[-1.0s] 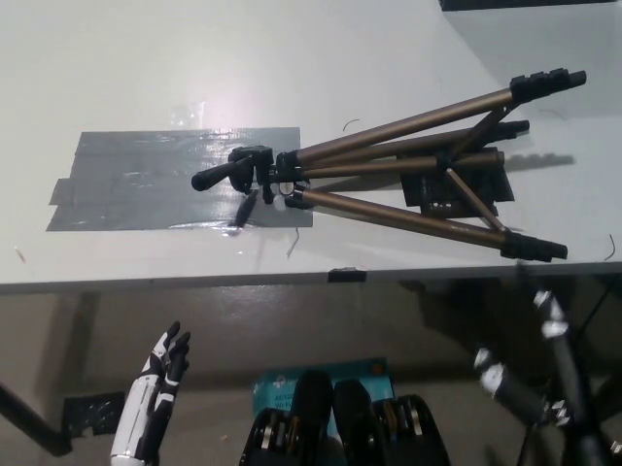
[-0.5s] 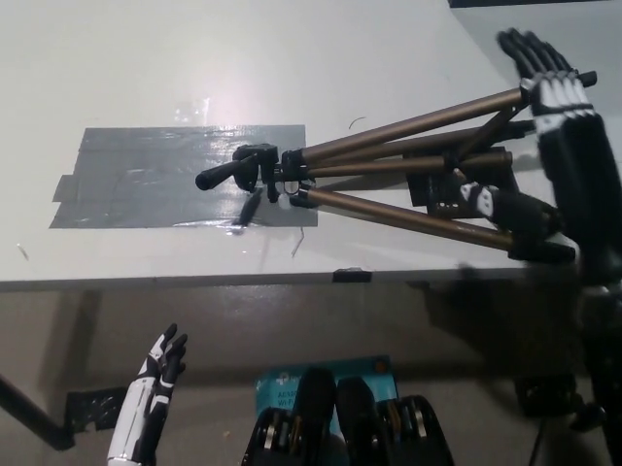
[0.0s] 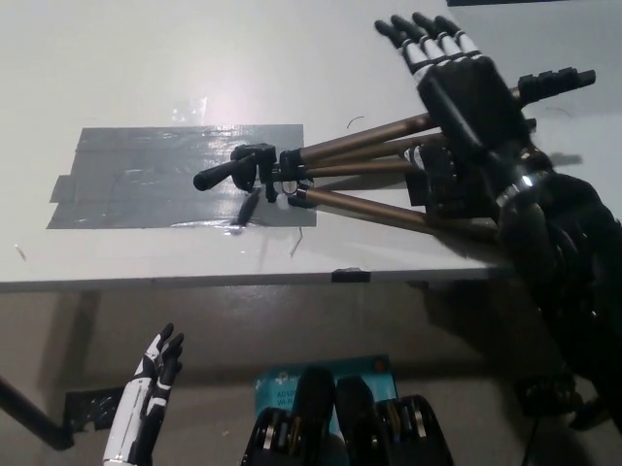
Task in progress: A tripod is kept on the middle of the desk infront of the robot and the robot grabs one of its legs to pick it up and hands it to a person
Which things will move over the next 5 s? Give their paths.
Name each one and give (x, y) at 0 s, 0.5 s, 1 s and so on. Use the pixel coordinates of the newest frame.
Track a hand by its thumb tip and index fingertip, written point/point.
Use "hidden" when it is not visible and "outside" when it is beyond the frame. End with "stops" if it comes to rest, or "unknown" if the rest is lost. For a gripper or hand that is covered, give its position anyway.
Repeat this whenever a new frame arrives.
bronze and black tripod: (405, 165) (400, 165) (404, 166) (406, 167) (397, 159) (366, 128) (332, 82) (316, 58) hidden hidden hidden
left robot hand: (179, 349)/(171, 324) (169, 353)/(168, 317) (169, 351)/(172, 317) (178, 350)/(176, 323) (190, 359)/(181, 331) (194, 371)/(182, 337) (195, 376)/(178, 338) (201, 380)/(178, 338) (203, 381)/(179, 339) (197, 378)/(178, 338) (167, 367)/(172, 333)
right robot hand: (404, 153)/(377, 24) (410, 146)/(377, 34) (430, 144)/(398, 53) (439, 140)/(409, 73) (431, 130)/(409, 85) (405, 102)/(381, 40) (382, 64)/(358, 3) (374, 59)/(349, 2) (374, 134)/(353, 23) (403, 220)/(391, 100) (423, 381)/(452, 271)
human hand: outside outside outside outside outside (363, 24)/(349, 57) (346, 45)/(310, 94) (303, 29)/(313, 45) outside outside outside

